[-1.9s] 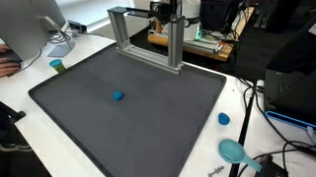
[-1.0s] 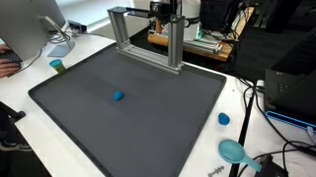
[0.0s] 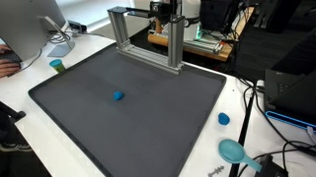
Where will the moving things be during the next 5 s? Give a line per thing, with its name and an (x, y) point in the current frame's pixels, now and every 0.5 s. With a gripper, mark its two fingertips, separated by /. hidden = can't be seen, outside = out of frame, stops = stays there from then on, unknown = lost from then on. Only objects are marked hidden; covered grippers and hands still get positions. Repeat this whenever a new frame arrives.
gripper: outside outside outside outside outside/(166, 2) (146, 3)/(163, 6) (148, 3)/(164, 5) (148, 2)/(165, 4) (150, 1)/(167, 4) stops

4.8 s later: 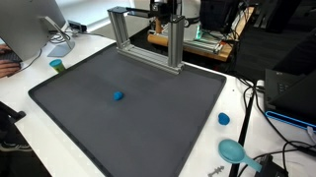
gripper: (152, 2)/(167, 6) (151, 3)/(167, 7) (149, 4)/(165, 7) (146, 6)/(162, 8) (147, 7)/(163, 10) (151, 10)/(161, 13) (149, 8)/(162, 11) stops

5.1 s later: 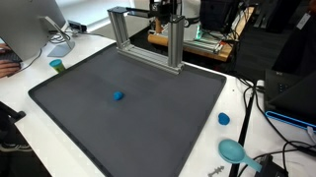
wooden roller with black grip block: (159, 29) (158, 28) (158, 28) (157, 28) (153, 27) (142, 29) (132, 51) (128, 59) (118, 55) (113, 55) (113, 62)
gripper: (151, 8)/(161, 11) (151, 8)/(161, 11) (150, 6)/(162, 9) (153, 7)/(161, 9) (152, 6)/(160, 8) outside/(146, 1) (124, 26)/(130, 30) (122, 35)/(128, 40) (113, 32)/(118, 36) (99, 27)/(105, 31) (104, 33)/(109, 37)

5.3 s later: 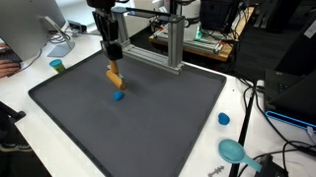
wooden roller with black grip block: (115, 68) (114, 78) (115, 79) (114, 80) (113, 80) (112, 82) (113, 82) (113, 82) stops
gripper: (107, 46)/(112, 51) (107, 57)/(112, 62) (110, 58)/(115, 63) (108, 58)/(112, 63) (107, 60)/(112, 65) (107, 61)/(111, 66) (109, 61)/(113, 66) (109, 62)/(113, 67) stops

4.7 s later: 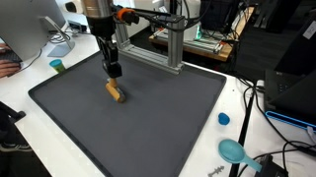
gripper: (109, 64)/(113, 69) (110, 64)/(115, 70) (111, 65)/(116, 70) (110, 65)/(115, 71) (109, 65)/(114, 71) (109, 65)/(114, 71) (107, 65)/(113, 69) (107, 65)/(113, 69) (106, 66)/(111, 72) (107, 66)/(111, 72) (105, 67)/(108, 73)

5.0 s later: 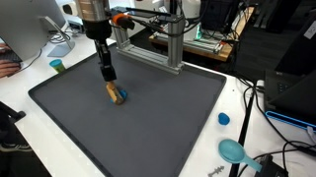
wooden roller with black grip block: (112, 87) (100, 93) (112, 81) (116, 83) (117, 84) (118, 84) (118, 83) (118, 82) (119, 81) (120, 77) (118, 70)
gripper: (105, 67)/(108, 73) (98, 72)/(100, 78) (105, 59)/(111, 63) (112, 64)/(119, 69) (111, 65)/(117, 70) (110, 64)/(116, 69) (110, 64)/(116, 69) (110, 64)/(116, 69) (111, 63)/(117, 68) (112, 60)/(118, 64) (104, 52)/(110, 56)

